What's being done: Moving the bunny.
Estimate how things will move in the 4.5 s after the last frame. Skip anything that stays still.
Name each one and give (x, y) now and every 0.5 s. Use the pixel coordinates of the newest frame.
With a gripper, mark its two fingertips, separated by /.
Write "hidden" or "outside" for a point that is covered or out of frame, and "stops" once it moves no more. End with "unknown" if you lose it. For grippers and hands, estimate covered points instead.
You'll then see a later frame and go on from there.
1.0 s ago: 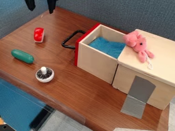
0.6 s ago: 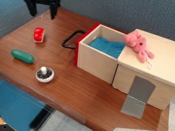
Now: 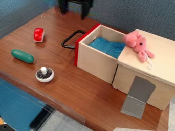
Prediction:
pink plush bunny: (138, 45) (138, 45) (138, 45) (137, 46) (136, 47) (133, 47) (112, 39) (99, 38) (104, 44) (102, 46)
black robot gripper: (64, 15)/(83, 19) (99, 12)/(119, 20) (122, 18)/(143, 29) (123, 27)/(138, 36) (123, 37)/(133, 44) (121, 37)/(129, 44) (101, 26)/(109, 33) (89, 29)/(96, 34) (94, 35)/(101, 40) (92, 31)/(103, 40)

